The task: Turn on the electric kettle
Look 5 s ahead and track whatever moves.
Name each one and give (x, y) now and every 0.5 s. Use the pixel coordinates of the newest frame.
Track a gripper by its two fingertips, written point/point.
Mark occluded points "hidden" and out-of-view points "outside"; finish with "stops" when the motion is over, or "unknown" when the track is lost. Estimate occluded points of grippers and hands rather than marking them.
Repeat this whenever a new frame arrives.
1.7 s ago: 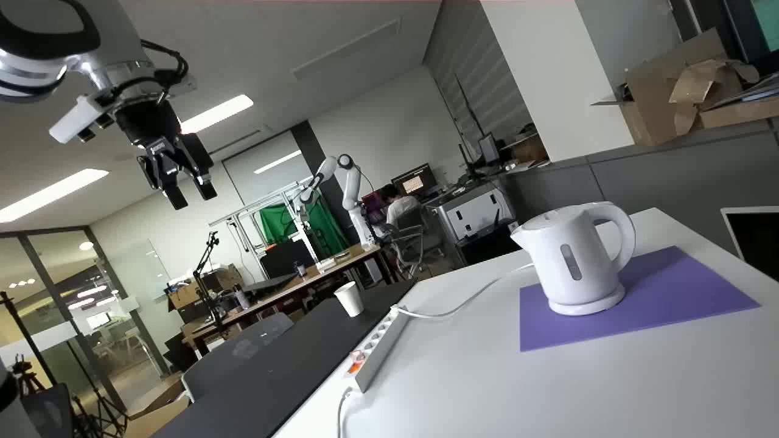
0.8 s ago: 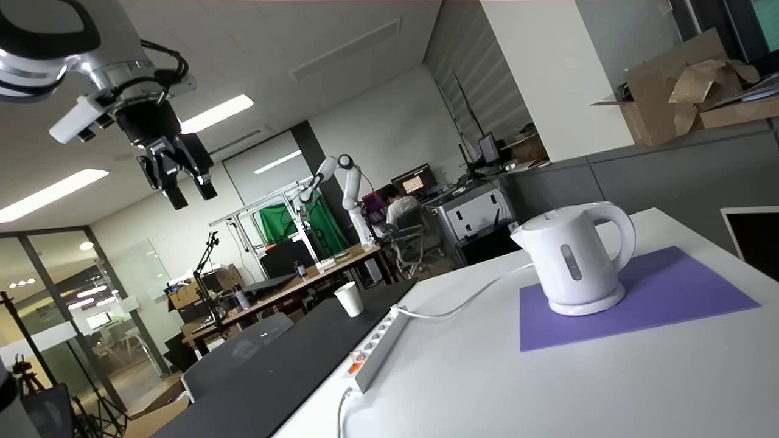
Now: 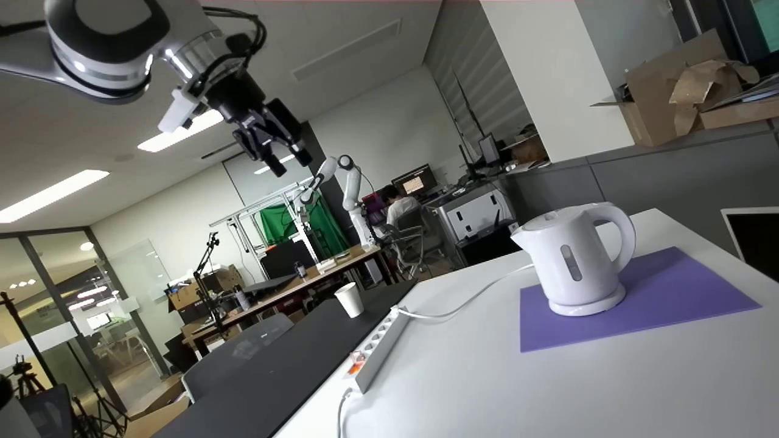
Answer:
gripper: (308, 161)/(284, 172) (421, 114)/(393, 130) (484, 57)/(449, 84) (484, 58)/(449, 85) (484, 58)/(449, 85) (507, 67)/(470, 89) (571, 101)/(534, 114) (601, 143)/(585, 145) (618, 165)/(618, 165) (630, 190)/(629, 190) (621, 193)/(620, 193)

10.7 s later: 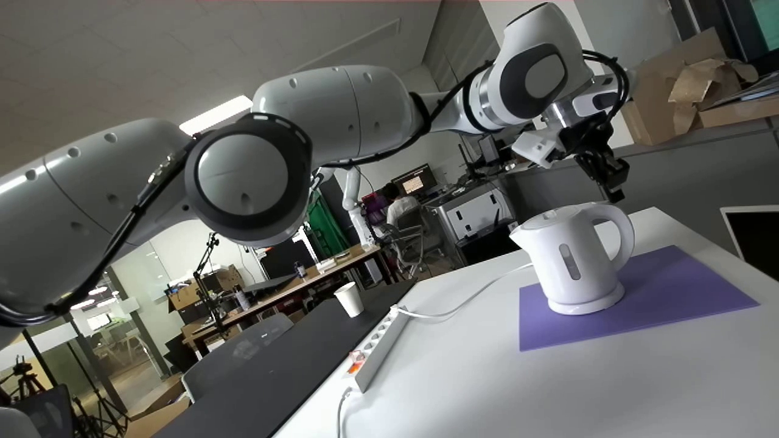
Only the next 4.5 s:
gripper: (619, 199)/(619, 199) (618, 198)/(617, 197) (616, 199)/(616, 199) (614, 198)/(613, 198) (613, 198)/(613, 197) (614, 198)/(614, 198) (624, 202)/(623, 202) (631, 210)/(630, 210) (620, 180)/(615, 179) (589, 116)/(568, 123)

